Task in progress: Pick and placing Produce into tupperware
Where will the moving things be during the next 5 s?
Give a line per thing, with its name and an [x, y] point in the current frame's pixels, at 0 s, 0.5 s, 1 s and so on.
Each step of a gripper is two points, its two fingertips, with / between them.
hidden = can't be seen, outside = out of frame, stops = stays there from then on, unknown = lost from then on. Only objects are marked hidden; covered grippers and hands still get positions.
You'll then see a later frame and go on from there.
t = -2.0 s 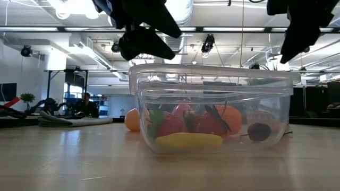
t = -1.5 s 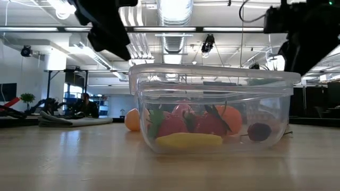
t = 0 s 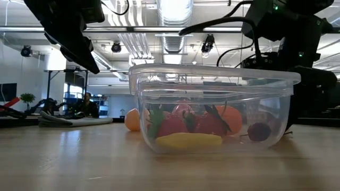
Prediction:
small pink round fruit: [262, 123] [262, 122] [256, 105] [226, 51] [206, 79] [200, 109] [195, 128] stops
orange peach: [137, 120] [137, 120] [137, 120] [137, 120] [137, 120] [137, 120] [137, 120] [140, 120] [145, 120] [141, 120] [137, 120]
robot's left gripper: [98, 71]/[95, 63] [98, 71]/[95, 63] [98, 71]/[95, 63] [100, 71]/[97, 64] [100, 71]/[97, 64] [111, 83]/[109, 79] [129, 103]/[128, 104] [138, 112]/[138, 114] [140, 111]/[140, 113] [125, 103]/[128, 102] [132, 94]/[133, 94]
robot's right gripper: [278, 135]/[271, 132] [277, 135]/[270, 132] [269, 122]/[266, 121] [223, 42]/[222, 50] [201, 58]/[200, 71] [208, 34]/[216, 45] [223, 40]/[236, 47] [234, 47]/[245, 49] [239, 54]/[248, 54] [241, 57]/[250, 57] [244, 58]/[252, 57]

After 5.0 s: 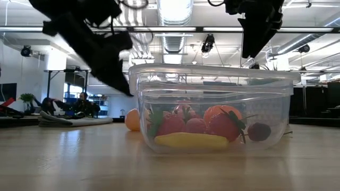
robot's left gripper: [132, 94]/[133, 94] [138, 75]/[145, 74] [140, 82]/[145, 78] [135, 102]/[136, 99] [135, 113]/[137, 113] [137, 118]/[139, 119] [141, 119]/[143, 120] [142, 117]/[144, 117] [127, 126]/[132, 125] [133, 119]/[138, 120] [139, 118]/[145, 118]
robot's right gripper: [244, 58]/[252, 57] [249, 57]/[254, 56] [249, 57]/[254, 55] [251, 57]/[255, 55] [252, 58]/[256, 56] [253, 59]/[257, 56] [253, 60]/[257, 57] [255, 61]/[259, 57] stops

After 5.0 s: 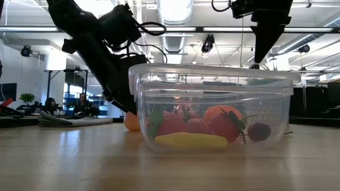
small pink round fruit: [195, 128] [195, 128] [195, 128] [195, 128] [195, 128] [194, 125] [201, 126] [208, 127] [211, 127] stops
orange peach: [136, 120] [136, 120] [139, 92] [142, 59] [165, 74] [172, 97] [174, 105] [177, 113] [178, 117] stops
robot's left gripper: [139, 118]/[145, 118] [139, 121]/[142, 123] [142, 110]/[145, 109] [149, 64]/[146, 54] [170, 78]/[168, 67] [176, 104]/[185, 85] [185, 57]/[195, 16] [120, 62]/[118, 40] [103, 76]/[98, 60] stops
robot's right gripper: [257, 62]/[260, 58] [259, 66]/[262, 61] [259, 66]/[262, 61] [257, 60]/[263, 58] [259, 30]/[266, 36] [274, 28]/[276, 37] [282, 34]/[277, 47] [284, 70]/[270, 79] [283, 111]/[262, 107] [278, 125]/[255, 118] [274, 135]/[257, 128]

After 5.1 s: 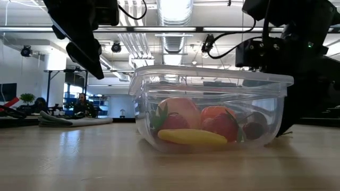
dark red cherry: [271, 131] [271, 131] [271, 131] [252, 76] [245, 88] [241, 117] [239, 129] stops
robot's left gripper: [102, 77]/[99, 60] [102, 78]/[99, 62] [102, 78]/[98, 62] [103, 78]/[100, 62] [105, 78]/[102, 63] [105, 77]/[103, 62] [120, 74]/[114, 62] [135, 78]/[126, 75] [148, 100]/[144, 99] [146, 111]/[143, 111] [148, 117]/[145, 117]
robot's right gripper: [273, 135]/[257, 129] [267, 138]/[255, 133] [265, 137]/[258, 134] [259, 94]/[254, 95] [223, 33]/[219, 42] [212, 38]/[215, 50] [218, 64]/[225, 71] [224, 69]/[231, 74] [225, 84]/[231, 86] [225, 90]/[232, 92] [225, 91]/[233, 93]

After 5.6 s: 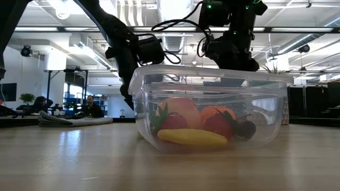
robot's left gripper: [148, 121]/[146, 123] [148, 121]/[146, 123] [148, 121]/[146, 123] [148, 119]/[147, 122] [148, 119]/[147, 122] [152, 103]/[152, 107] [162, 101]/[157, 106] [162, 111]/[156, 116] [161, 115]/[156, 121] [160, 117]/[156, 122] [161, 107]/[157, 112]
robot's right gripper: [225, 91]/[232, 93] [225, 91]/[232, 93] [225, 91]/[232, 93] [225, 91]/[232, 93] [225, 91]/[232, 93] [230, 96]/[237, 97] stops

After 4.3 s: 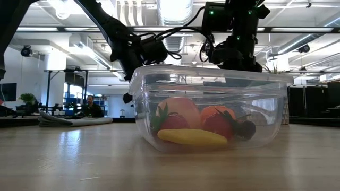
green pear: hidden hidden hidden [165, 59] [167, 85] [169, 104] [170, 108] stops
robot's left gripper: [160, 116]/[156, 122] [160, 115]/[156, 120] [163, 87]/[163, 88] [167, 57]/[165, 47] [167, 87]/[176, 69] [163, 97]/[176, 80] [163, 89]/[177, 67] [133, 55]/[142, 41] [113, 54]/[119, 47] [113, 65]/[118, 65] [116, 69]/[122, 69]
robot's right gripper: [231, 97]/[238, 98] [230, 97]/[237, 98] [228, 83]/[236, 85] [238, 50]/[248, 54] [248, 36]/[256, 43] [263, 50]/[268, 56] [258, 53]/[261, 59] [257, 91]/[250, 91] [227, 107]/[224, 108] [209, 121]/[208, 121] [216, 125]/[214, 125]

